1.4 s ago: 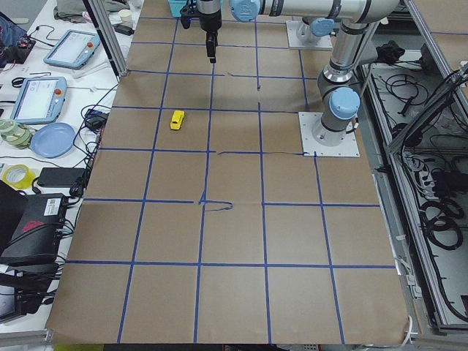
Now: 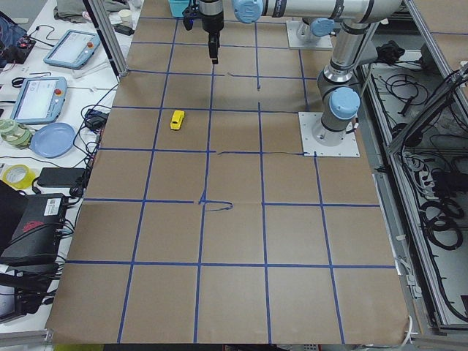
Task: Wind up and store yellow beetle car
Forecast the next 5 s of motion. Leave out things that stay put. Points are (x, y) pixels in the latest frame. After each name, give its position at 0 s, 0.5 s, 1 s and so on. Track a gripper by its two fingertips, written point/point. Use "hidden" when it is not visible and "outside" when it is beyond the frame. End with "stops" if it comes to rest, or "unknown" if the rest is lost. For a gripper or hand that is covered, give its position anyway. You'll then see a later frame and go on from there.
robot's left gripper: (216, 64)/(217, 49) (216, 65)/(217, 50) (216, 66)/(217, 51) (216, 66)/(217, 51) (213, 70)/(213, 54) (201, 73)/(196, 58) (192, 84)/(180, 71) (188, 97)/(174, 86) (190, 111)/(173, 104) (189, 118)/(172, 113) (185, 121)/(168, 116)

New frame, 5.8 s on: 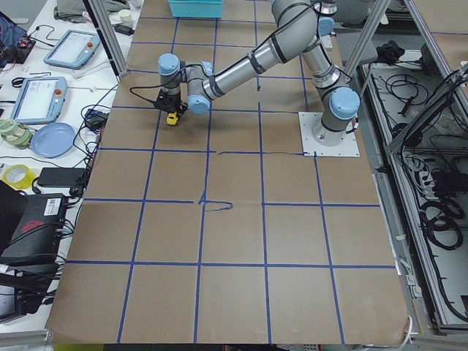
yellow beetle toy car: (173, 116) (176, 98) (179, 92) (182, 94) (184, 96) (182, 104) (179, 112) (179, 122) (178, 133) (178, 143) (179, 143)
robot's left gripper: (178, 117)/(170, 114) (178, 103)/(170, 101) (187, 84)/(178, 83) (190, 86)/(182, 85) (189, 95)/(181, 95) (186, 102)/(178, 102) (184, 111)/(175, 110) (182, 120)/(174, 120) (182, 131)/(174, 130) (183, 144)/(175, 143) (184, 147)/(171, 145)

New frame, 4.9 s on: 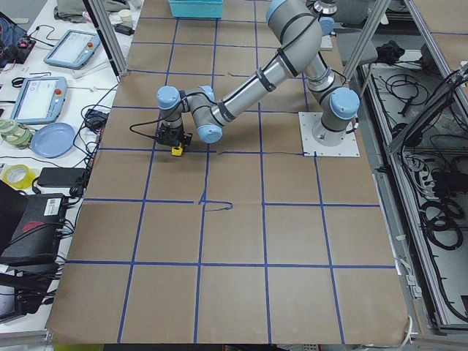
yellow beetle toy car: (178, 146) (184, 127) (191, 108) (199, 84) (205, 66) stops
robot's left gripper: (183, 148)/(173, 146) (184, 143)/(165, 139) (184, 136)/(166, 128) (182, 112)/(172, 98) (186, 90)/(179, 75) (194, 85)/(191, 71) (206, 80)/(205, 66) (210, 77)/(211, 62) (210, 72)/(213, 58) stops
robot's right gripper: outside outside outside outside outside outside (220, 4)/outside (211, 30)/(200, 23) (218, 50)/(202, 46) (218, 59)/(202, 57) (213, 62)/(197, 60)

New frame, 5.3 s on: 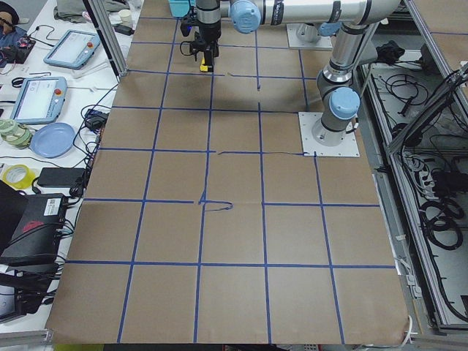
yellow beetle toy car: (205, 64) (204, 53) (202, 43) (200, 33) hidden hidden hidden hidden hidden hidden hidden
robot's right gripper: (214, 64)/(198, 62) (211, 65)/(202, 64) (207, 57)/(199, 55) (204, 23)/(197, 22) outside outside outside outside outside stops

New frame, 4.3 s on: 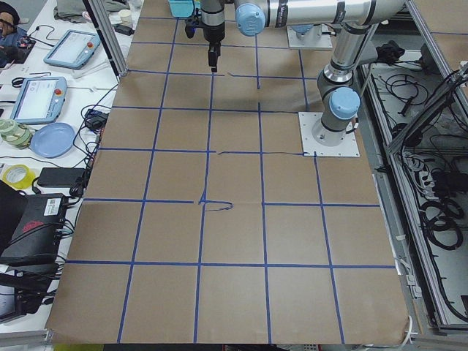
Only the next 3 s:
robot's right gripper: outside/(202, 2) outside/(202, 4) outside outside outside/(197, 0) (209, 2)/outside outside

